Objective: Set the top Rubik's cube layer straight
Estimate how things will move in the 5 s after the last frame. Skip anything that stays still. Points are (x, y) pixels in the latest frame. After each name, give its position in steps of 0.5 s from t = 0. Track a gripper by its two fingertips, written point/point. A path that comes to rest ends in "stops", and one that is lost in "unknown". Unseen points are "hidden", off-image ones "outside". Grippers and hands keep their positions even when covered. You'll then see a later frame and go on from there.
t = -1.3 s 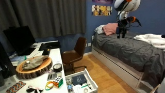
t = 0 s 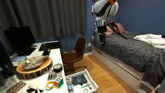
gripper: (104, 44)/(103, 46) (98, 49)/(98, 52) (95, 49)/(96, 52) (77, 52)/(79, 58) (65, 59)/(70, 64) (63, 59)/(68, 64) (57, 65)/(64, 69) (53, 73)/(61, 76) (51, 78)/(60, 82) (53, 79)/(61, 82) (53, 80)/(61, 83)

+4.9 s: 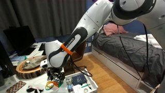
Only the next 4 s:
gripper: (53, 80)/(61, 82) (53, 81)/(61, 84) (54, 82)/(61, 84) (55, 83)/(60, 84) (52, 81)/(61, 83) (51, 76)/(58, 80) (58, 73)/(62, 79) (65, 72)/(65, 80) (67, 70)/(65, 79)

